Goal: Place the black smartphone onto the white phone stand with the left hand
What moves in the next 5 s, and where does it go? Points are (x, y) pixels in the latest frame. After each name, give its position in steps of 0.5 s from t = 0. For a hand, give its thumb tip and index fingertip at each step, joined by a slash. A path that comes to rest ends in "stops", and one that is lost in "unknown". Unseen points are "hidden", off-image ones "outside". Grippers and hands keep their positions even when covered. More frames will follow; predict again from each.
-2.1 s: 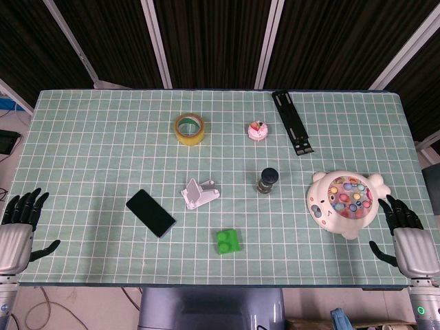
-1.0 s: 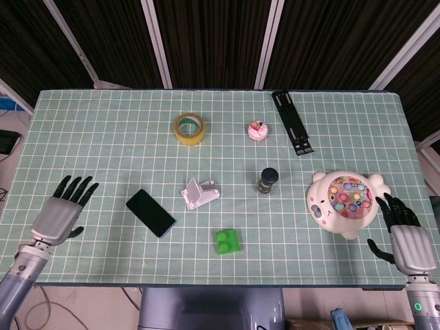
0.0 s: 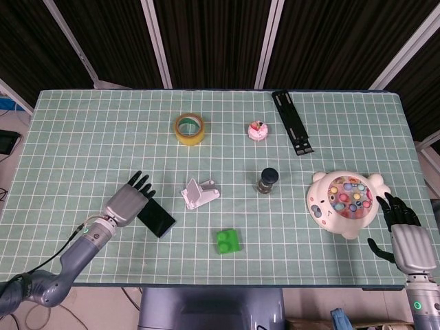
black smartphone: (151, 213) (151, 213) (151, 213) (149, 215) (151, 212) (162, 200) (177, 191) (188, 188) stops
left hand: (133, 217)/(155, 192) (140, 220)/(162, 198) (144, 223)/(164, 201) (146, 223)/(163, 204) (146, 221)/(164, 200) (159, 213)/(172, 186) (179, 206)/(182, 177) (191, 203)/(188, 176) stops

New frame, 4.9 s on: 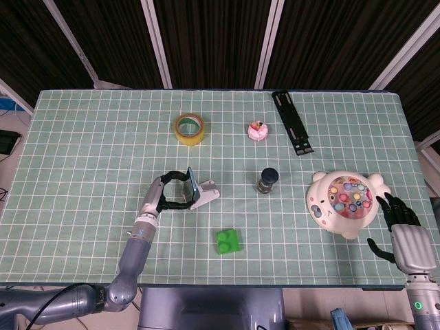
left hand: (193, 201)/(188, 177) (193, 200)/(188, 177) (194, 201)/(189, 177) (194, 201)/(189, 177) (194, 201)/(190, 178) (196, 203)/(191, 179) (196, 201)/(191, 179) (194, 198)/(189, 177) (193, 199)/(188, 176) (187, 201)/(177, 164) (161, 207)/(149, 165)

